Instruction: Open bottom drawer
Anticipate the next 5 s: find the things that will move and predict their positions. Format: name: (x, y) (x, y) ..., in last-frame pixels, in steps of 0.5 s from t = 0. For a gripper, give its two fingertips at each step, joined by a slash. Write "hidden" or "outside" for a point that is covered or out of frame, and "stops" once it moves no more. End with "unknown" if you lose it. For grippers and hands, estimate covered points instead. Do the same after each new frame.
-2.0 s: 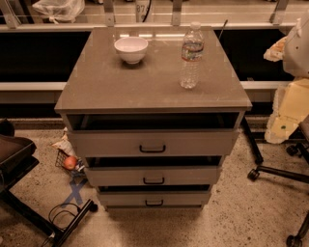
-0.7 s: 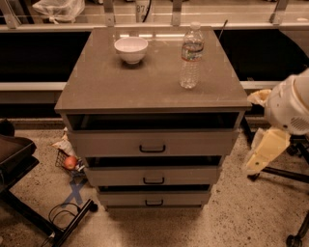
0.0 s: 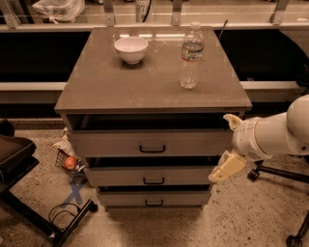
white gripper with yellow fingers: (224, 116)/(211, 180) (222, 121)/(208, 184) (210, 144)/(196, 205) (195, 166)/(183, 223) (186, 176)/(175, 229) (188, 177)/(177, 228) (194, 180)/(182, 226) (194, 185)/(184, 223) (191, 188)/(183, 220) (186, 197)/(182, 212) (183, 203)/(182, 207)

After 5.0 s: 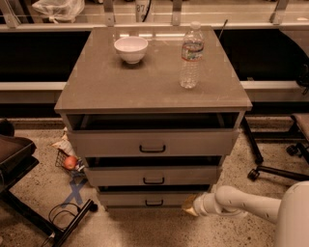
grey drawer with black handle: (154, 196) (154, 196) (154, 196) (154, 196) (154, 196) (154, 196) (154, 197) (154, 200) (154, 204) (154, 205) (154, 208)
white gripper with yellow fingers: (183, 203)/(182, 207) (186, 197)/(181, 216) (189, 187)/(181, 228) (187, 186)/(178, 226) (184, 186)/(175, 220) (182, 187)/(173, 218) (181, 187)/(173, 209) (178, 194)/(175, 206) (177, 203)/(177, 212) (178, 206)/(177, 215) (180, 214)/(180, 223)

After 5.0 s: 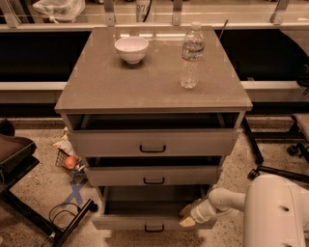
white gripper with yellow fingers: (180, 214)/(180, 223) (181, 214)/(181, 224) (182, 218)/(181, 227) (182, 219)/(182, 229) (182, 220)/(182, 230) (182, 220)/(182, 230) (182, 220)/(182, 230) (183, 218)/(182, 233) (184, 216)/(182, 235) (186, 213)/(182, 238) (191, 205)/(184, 243)

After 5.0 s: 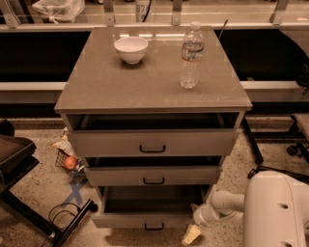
grey drawer with black handle: (154, 207) (154, 209) (154, 216) (154, 219) stops
white gripper with yellow fingers: (191, 205)/(184, 243) (189, 211)/(184, 237) (193, 232)/(191, 239) (195, 237)/(192, 245) (195, 237)/(193, 245) (193, 233)/(190, 240) (191, 221)/(190, 226) (188, 210)/(186, 215) (186, 205)/(185, 210) (185, 205)/(184, 210) (182, 212)/(181, 217)

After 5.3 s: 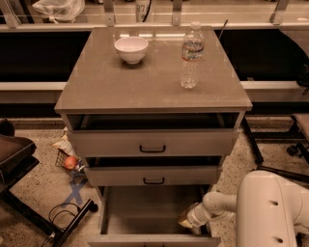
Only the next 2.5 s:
grey drawer with black handle: (154, 219) (154, 219) (154, 221) (154, 222) (154, 222) (154, 226)
white gripper with yellow fingers: (180, 217)/(179, 222) (178, 224)/(176, 229) (177, 229)/(175, 233) (176, 231)/(175, 236) (176, 231)/(175, 236) (182, 219)/(175, 244)

